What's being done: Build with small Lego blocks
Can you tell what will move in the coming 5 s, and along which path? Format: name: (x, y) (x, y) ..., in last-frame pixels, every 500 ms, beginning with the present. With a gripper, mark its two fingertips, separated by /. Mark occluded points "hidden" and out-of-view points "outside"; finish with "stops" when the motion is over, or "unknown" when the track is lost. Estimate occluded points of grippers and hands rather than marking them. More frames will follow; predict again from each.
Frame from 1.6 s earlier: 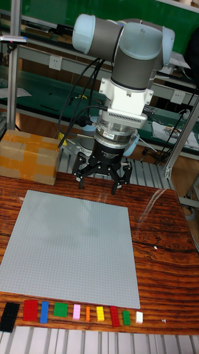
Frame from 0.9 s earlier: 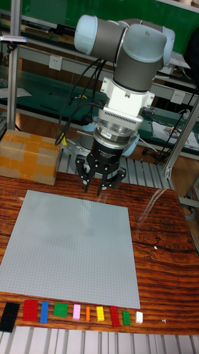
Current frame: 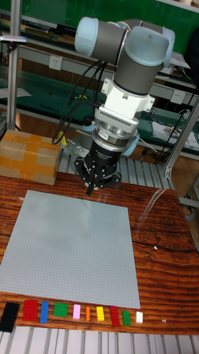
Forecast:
black two-finger gripper: (88, 194)/(90, 195) (89, 199)/(91, 199) (91, 203)/(93, 204) (91, 203)/(93, 204) (92, 204)/(94, 205) (93, 207)/(95, 208) (96, 210)/(98, 210) (98, 210)/(101, 211) (98, 211)/(100, 212) (97, 211)/(100, 212) (94, 214)/(97, 215)

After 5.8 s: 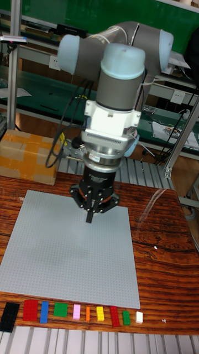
black two-finger gripper: (87, 222)/(90, 223) (80, 235)/(82, 236) (76, 243)/(79, 244) (73, 246)/(76, 247) (68, 250)/(70, 251) (58, 259)/(61, 259) (49, 268)/(53, 268) (48, 267)/(51, 267) (47, 265)/(50, 266) (22, 268)/(26, 269) (8, 276)/(14, 277)

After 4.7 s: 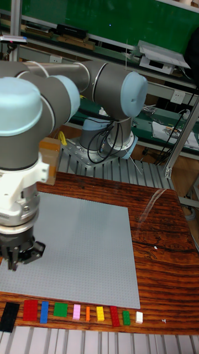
black two-finger gripper: (10, 269)/(14, 270) (6, 280)/(14, 282) (3, 291)/(15, 293) (0, 302)/(15, 304) (0, 307)/(15, 310) (0, 314)/(16, 317) (0, 317)/(17, 319) (0, 319)/(18, 320) (0, 320)/(19, 321) (0, 320)/(16, 321) (0, 320)/(16, 321)

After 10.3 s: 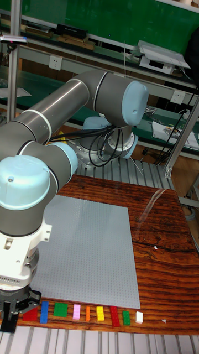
black Lego plate: (10, 318) (10, 318) (10, 318) (10, 318) (10, 318) (9, 316) (7, 315) (10, 308) (19, 295) (21, 288) (23, 283)
black two-finger gripper: (2, 319)/(10, 320) (0, 317)/(16, 320) (1, 318)/(19, 320) (1, 318)/(20, 320) (1, 318)/(20, 321) (0, 317)/(18, 320) (0, 316)/(16, 319) (3, 309)/(18, 312) (11, 295)/(27, 299) (14, 288)/(29, 291) (15, 284)/(30, 286)

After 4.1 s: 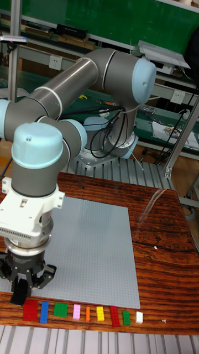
black Lego plate: (21, 292) (22, 287) (23, 282) (23, 280) (24, 279) (24, 278) (25, 276) (26, 276) (25, 276) (24, 278) (23, 278)
black two-finger gripper: (13, 292)/(29, 296) (14, 287)/(30, 290) (15, 283)/(31, 284) (16, 281)/(31, 282) (16, 280)/(31, 282) (17, 278)/(32, 280) (18, 276)/(33, 278) (18, 276)/(33, 278) (18, 277)/(34, 279) (16, 279)/(34, 280) (15, 279)/(34, 281)

